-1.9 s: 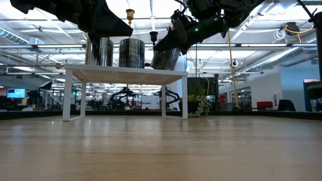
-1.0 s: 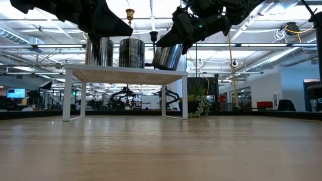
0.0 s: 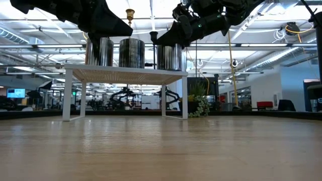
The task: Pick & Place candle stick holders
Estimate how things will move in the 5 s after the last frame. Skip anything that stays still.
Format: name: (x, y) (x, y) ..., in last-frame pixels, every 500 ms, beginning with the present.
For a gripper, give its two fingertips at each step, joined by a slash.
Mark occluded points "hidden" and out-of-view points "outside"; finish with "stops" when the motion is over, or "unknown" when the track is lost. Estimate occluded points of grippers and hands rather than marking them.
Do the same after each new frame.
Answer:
silver cylindrical candle holder: (169, 55) (169, 55) (169, 55) (169, 55) (169, 55) (167, 56) (167, 56) (164, 56) (158, 56) stops
left gripper: (132, 31)/(130, 35) (132, 31)/(130, 35) (132, 31)/(130, 35) (132, 31)/(130, 35) (133, 30)/(131, 34) (133, 29)/(131, 33) (134, 27)/(132, 32) (135, 25)/(133, 30) (134, 26)/(132, 31) (112, 10)/(110, 14) (91, 4)/(90, 7)
right gripper: (154, 42)/(159, 49) (162, 20)/(163, 27) (185, 11)/(183, 19) (189, 53)/(189, 55) (183, 61)/(184, 62) (181, 59)/(181, 61) (183, 60)/(183, 62) (176, 60)/(177, 62) (181, 51)/(181, 53) (202, 28)/(202, 31) (223, 24)/(223, 26)

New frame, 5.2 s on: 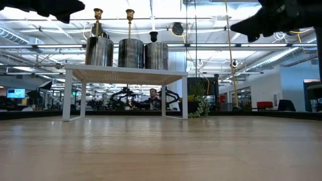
left gripper: (85, 5)/(83, 9) (67, 6)/(66, 9) (66, 26)/(65, 29) (68, 32)/(67, 35) stops
right gripper: (231, 27)/(231, 29) (241, 36)/(241, 38) (245, 36)/(245, 39) (245, 44)/(245, 46) (245, 47)/(245, 49) stops

